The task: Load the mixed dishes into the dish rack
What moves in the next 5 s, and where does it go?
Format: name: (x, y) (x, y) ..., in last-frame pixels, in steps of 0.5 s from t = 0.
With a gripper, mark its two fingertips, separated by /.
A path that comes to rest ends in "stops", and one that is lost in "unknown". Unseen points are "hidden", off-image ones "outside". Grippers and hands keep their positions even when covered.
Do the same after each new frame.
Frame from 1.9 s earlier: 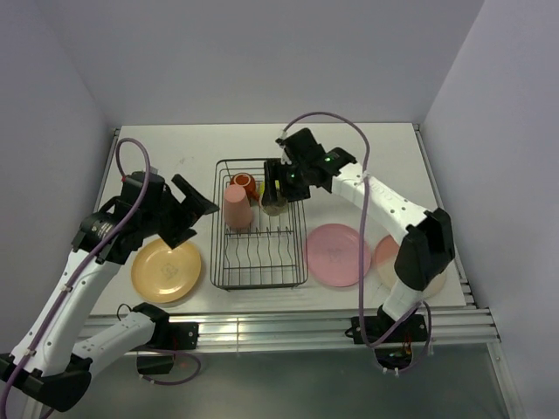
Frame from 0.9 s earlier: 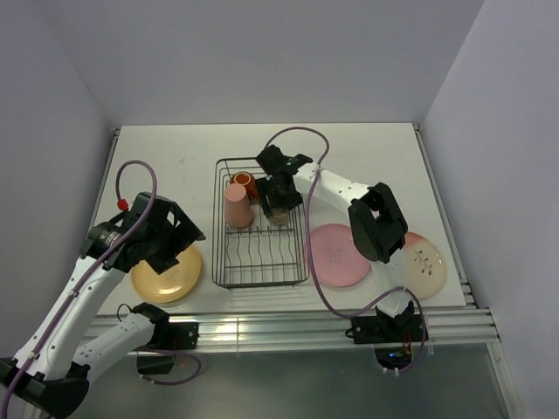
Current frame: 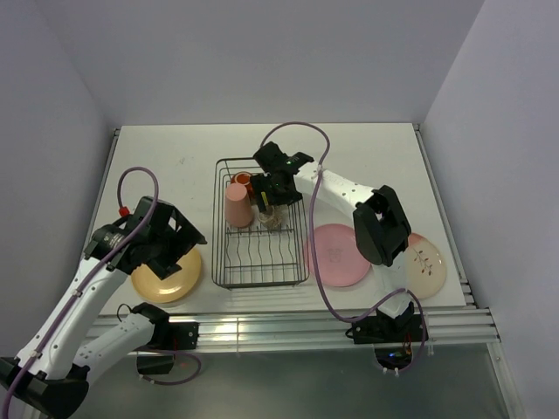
pink and cream floral plate: (411, 265) (411, 265) (411, 265) (411, 265) (411, 265) (411, 265) (409, 264) (404, 260) (381, 226) (374, 214) (373, 213)
robot's left gripper: (180, 266)/(204, 241) (210, 219)/(236, 201) (254, 217)/(280, 208) (269, 211)/(269, 211) (275, 216)/(275, 216) (280, 219)/(280, 219) (276, 218)/(291, 215) (276, 203)/(293, 200) (267, 206)/(285, 203) (270, 205)/(288, 202) (287, 201)/(306, 200)
robot's right gripper: (264, 211)/(288, 204) (319, 178)/(345, 182) (360, 227)/(380, 237) (370, 227)/(384, 236) (379, 237)/(393, 247) (377, 242)/(390, 253) (383, 250)/(395, 262) (384, 243)/(385, 244) (356, 201)/(357, 201) (375, 197)/(390, 211) (381, 235)/(394, 249)

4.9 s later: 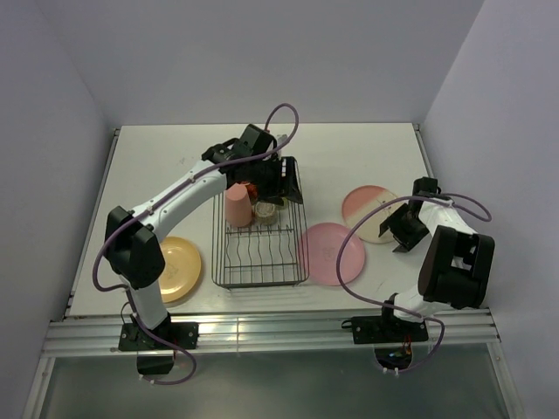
pink and cream floral plate: (374, 214) (368, 211) (365, 207) (363, 205) (359, 203) (358, 202) (358, 201) (358, 200) (357, 199) (358, 196) (359, 192)
robot's left gripper: (284, 203)/(302, 201) (302, 204)/(324, 209) (313, 197)/(333, 204) (328, 208)/(347, 201) (336, 219)/(354, 206) (338, 232)/(355, 219) (343, 227)/(358, 213) (346, 224)/(360, 209) (346, 226)/(360, 211) (347, 217)/(354, 209) (351, 206)/(354, 203)
robot's right gripper: (381, 236)/(394, 250) (383, 237)/(386, 242) (385, 234)/(385, 234) (382, 226)/(382, 226) (377, 224)/(377, 224) (374, 222)/(374, 222) (373, 222)/(373, 222) (371, 221)/(371, 221) (369, 219)/(369, 219) stops

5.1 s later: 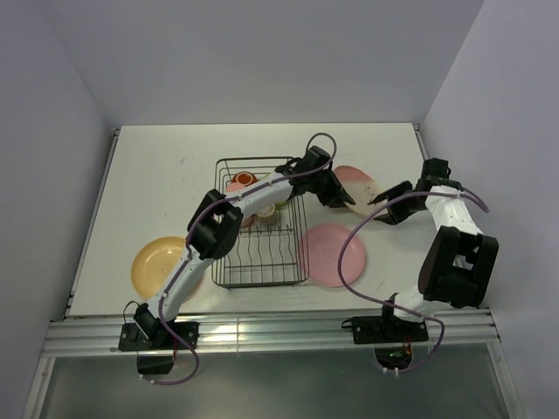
pink and cream floral plate: (360, 191) (346, 193) (328, 181) (259, 198) (217, 223) (204, 228) (199, 229) (203, 232) (208, 234) stops
robot's left gripper: (350, 205)/(353, 203) (334, 203)/(338, 202) (325, 184)/(329, 184) (216, 222)/(221, 221) (205, 239)/(210, 239) (189, 245)/(194, 244) (185, 242)/(190, 241) (193, 243)/(198, 242) (205, 249)/(210, 248) (193, 247)/(222, 244) (190, 243)/(225, 237)
robot's right gripper: (369, 204)/(375, 218) (357, 209)/(372, 222) (343, 225)/(359, 236) (339, 229)/(354, 239) (339, 232)/(354, 242) (339, 233)/(355, 243) (339, 234)/(355, 244) (339, 237)/(354, 248) (338, 239)/(354, 249) (338, 243)/(354, 254) (348, 253)/(366, 265)

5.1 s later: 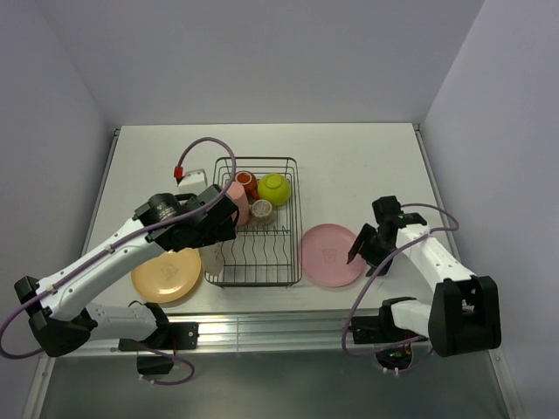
pink plate: (332, 255) (328, 256) (337, 222) (332, 191) (306, 193) (287, 192) (283, 197) (263, 203) (265, 206) (268, 218) (277, 220)
robot's left gripper: (190, 239)/(225, 231) (199, 204)/(235, 193) (243, 193)/(276, 186) (266, 189)/(296, 187) (272, 193)/(303, 193) (263, 189)/(279, 187) (261, 195)/(278, 194) (236, 200)/(254, 200) (244, 201)/(261, 199) (254, 223)/(269, 218) (258, 225)/(272, 219)
robot's right gripper: (349, 262)/(367, 274) (352, 274)/(352, 274) (377, 219)/(377, 219) (359, 215)/(359, 215) (333, 213)/(333, 213) (315, 205)/(333, 220) (327, 208)/(351, 220) (325, 214)/(352, 221) (277, 231)/(308, 214) (269, 249)/(296, 222) (260, 263)/(279, 239)

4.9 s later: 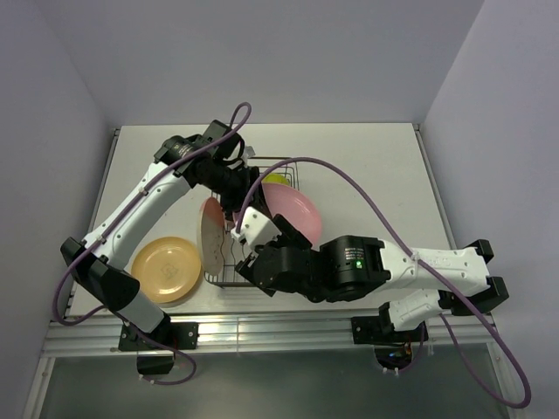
pink plate: (278, 218) (275, 227) (277, 219) (272, 215) (264, 214) (249, 231) (244, 230) (243, 228) (241, 233) stops
robot's left gripper: (257, 224)/(271, 219) (259, 229)/(274, 221) (235, 201)/(258, 184) (158, 177)/(189, 158) (140, 198)/(171, 178) (148, 214)/(178, 198) (148, 215)/(179, 200) (150, 214)/(181, 199) (152, 216)/(183, 201) (148, 222)/(181, 204) (145, 232)/(167, 204)
robot's right gripper: (257, 267)/(279, 239) (266, 253)/(266, 253) (270, 240)/(272, 237) (264, 211)/(267, 210) (262, 200)/(264, 201) (246, 215)/(248, 217) (239, 214)/(241, 215) (237, 215)/(239, 216) (233, 221)/(245, 224) (227, 218)/(253, 222) (278, 215)/(301, 215)

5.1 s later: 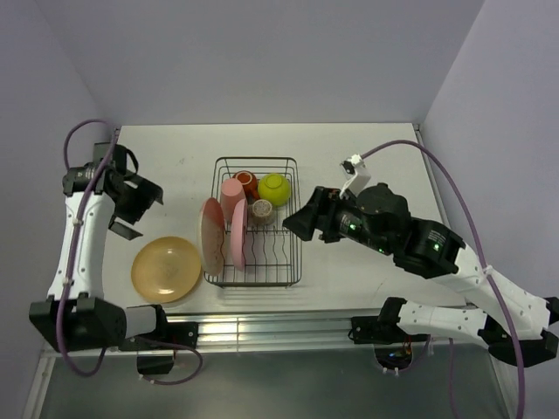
yellow plate: (166, 270) (166, 270) (166, 270) (166, 270) (160, 274) (137, 234) (129, 136) (202, 78) (210, 68) (231, 80) (246, 85)
robot's left gripper: (141, 233)/(160, 204) (148, 255)/(156, 227) (150, 252)/(157, 228) (152, 258)/(158, 237) (151, 255)/(155, 244) (137, 228)/(137, 228) (119, 108)/(119, 108) (178, 46)/(178, 46) (184, 78)/(184, 78) (195, 87)/(195, 87) (217, 100)/(207, 98)
robot's right gripper: (284, 220)/(307, 219) (308, 228)/(330, 224) (320, 229)/(343, 225) (320, 227)/(345, 223) (318, 223)/(344, 219) (319, 212)/(346, 208) (293, 192)/(320, 190) (285, 161)/(290, 181) (295, 111)/(281, 132) (285, 88)/(268, 107) (273, 71)/(269, 74)

